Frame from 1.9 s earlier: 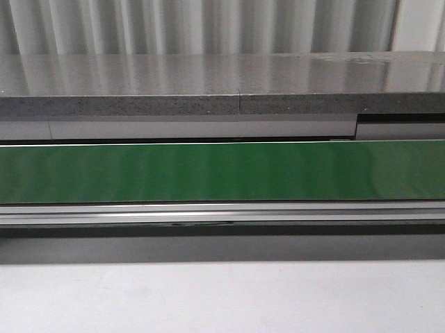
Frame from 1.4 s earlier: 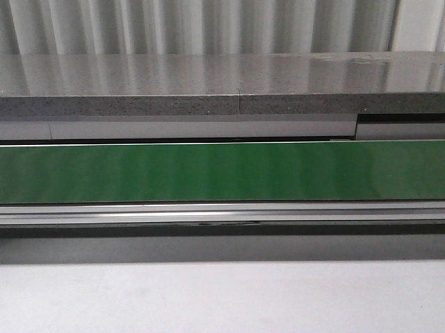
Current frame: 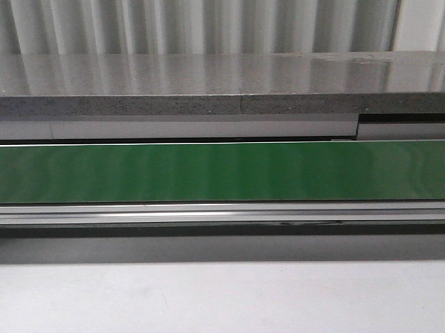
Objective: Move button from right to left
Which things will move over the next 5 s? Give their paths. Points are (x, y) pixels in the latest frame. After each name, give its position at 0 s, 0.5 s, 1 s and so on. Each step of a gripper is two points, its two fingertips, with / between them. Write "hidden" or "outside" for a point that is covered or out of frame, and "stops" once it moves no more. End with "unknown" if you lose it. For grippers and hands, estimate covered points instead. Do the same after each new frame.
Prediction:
yellow push button with black and blue body: hidden hidden hidden hidden hidden hidden hidden hidden (442, 149) (429, 154) (412, 157)

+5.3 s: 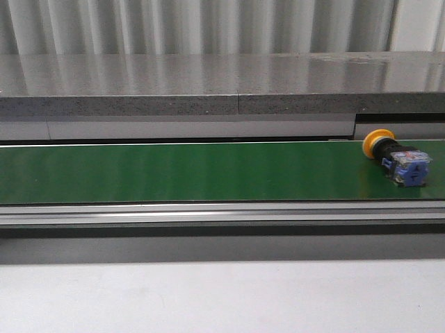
yellow push button with black and blue body: (396, 157) (371, 158) (346, 159) (320, 159) (294, 160) (271, 160) (247, 160) (222, 160) (204, 159) (180, 137) (91, 74)
robot's left gripper: outside outside outside outside outside outside (92, 73)/(141, 69) (162, 133)/(210, 124) (185, 189)/(232, 181) (189, 188)/(218, 184) (79, 86)/(108, 82)

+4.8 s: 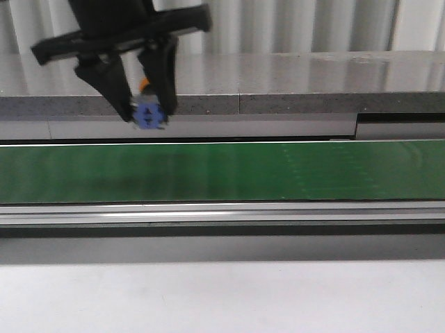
yellow push button with black and blue body: (149, 105) (1, 27) hidden hidden hidden hidden hidden hidden hidden hidden hidden
robot's left gripper: (141, 133)/(170, 129) outside outside outside outside outside outside outside outside stops

